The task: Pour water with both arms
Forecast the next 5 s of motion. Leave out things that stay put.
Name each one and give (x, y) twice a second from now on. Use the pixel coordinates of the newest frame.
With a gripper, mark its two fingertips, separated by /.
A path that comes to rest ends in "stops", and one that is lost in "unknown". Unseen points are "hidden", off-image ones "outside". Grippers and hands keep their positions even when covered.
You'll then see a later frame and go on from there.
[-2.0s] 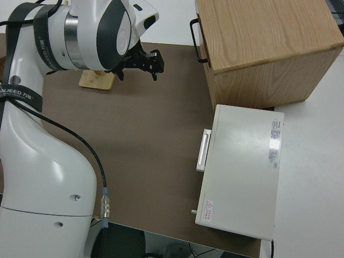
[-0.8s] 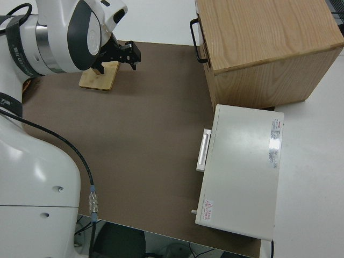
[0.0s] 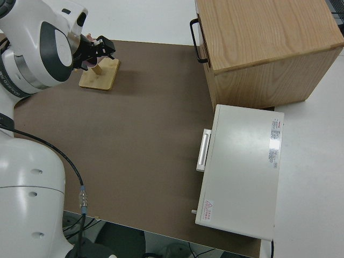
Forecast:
robot's right gripper: (108, 56)/(85, 68) (104, 48)/(85, 62) (105, 49)/(88, 64) (99, 47)/(85, 65) (102, 45)/(90, 62) (103, 45)/(93, 60) (104, 44)/(94, 57) (103, 45)/(96, 55) (101, 45)/(95, 53) (98, 47)/(94, 52) (98, 48)/(96, 50)

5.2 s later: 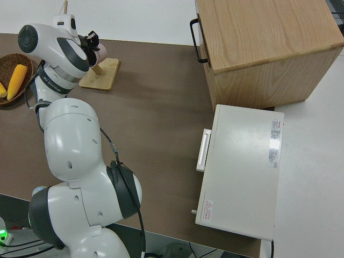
pink mug: (94, 55) (95, 55) (95, 54) (95, 54) (95, 54) (97, 55) (100, 56) (105, 55) (115, 53) (125, 51) (110, 66)
robot's right gripper: (98, 48)/(96, 50) (98, 48)/(97, 49) (97, 45)/(96, 47) (97, 44)/(96, 45) (97, 45)/(96, 46) (99, 46)/(98, 47) (102, 46)/(102, 47) (107, 47)/(106, 48) (121, 43)/(120, 44) (132, 52)/(131, 53) (121, 76)/(120, 76)

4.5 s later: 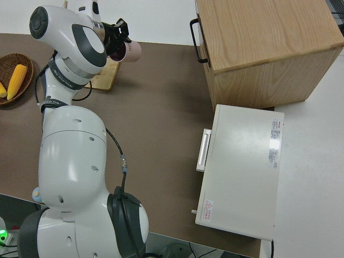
pink mug: (125, 51) (109, 67) (93, 82) (72, 95) (44, 102) (39, 105) (36, 108) (35, 110) (35, 112) stops
robot's right gripper: (132, 54)/(131, 55) (120, 77)/(119, 77) (96, 90)/(95, 90) (70, 98)/(68, 98) (56, 102)/(54, 102) (50, 106)/(48, 106) (47, 113)/(45, 112) (46, 117)/(45, 117) (51, 119)/(41, 116) (51, 117)/(32, 109) (52, 112)/(33, 106)

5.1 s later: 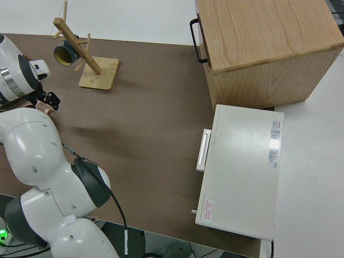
translucent bottle: hidden hidden hidden (0, 126) (2, 132) (4, 133) hidden hidden hidden hidden hidden
robot's left gripper: outside outside outside outside (1, 133)/outside (6, 138)/outside (13, 138)/(1, 135) (16, 138)/(5, 135) stops
robot's right gripper: (56, 110)/(36, 105) (85, 89)/(63, 91) (120, 75)/(96, 78) (144, 81)/(120, 83) (172, 87)/(145, 87) (175, 86)/(147, 85) (170, 73)/(141, 73) (160, 74)/(132, 74) stops

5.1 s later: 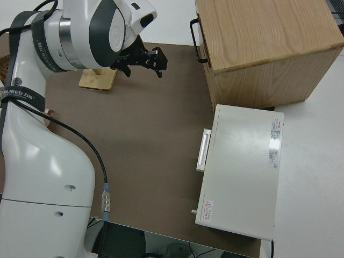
robot's left gripper: (16, 138)/(4, 135) (14, 139)/(2, 136) (14, 139)/(2, 136) (13, 139)/(1, 136) (12, 139)/outside (10, 135)/outside (8, 133)/outside outside outside outside outside

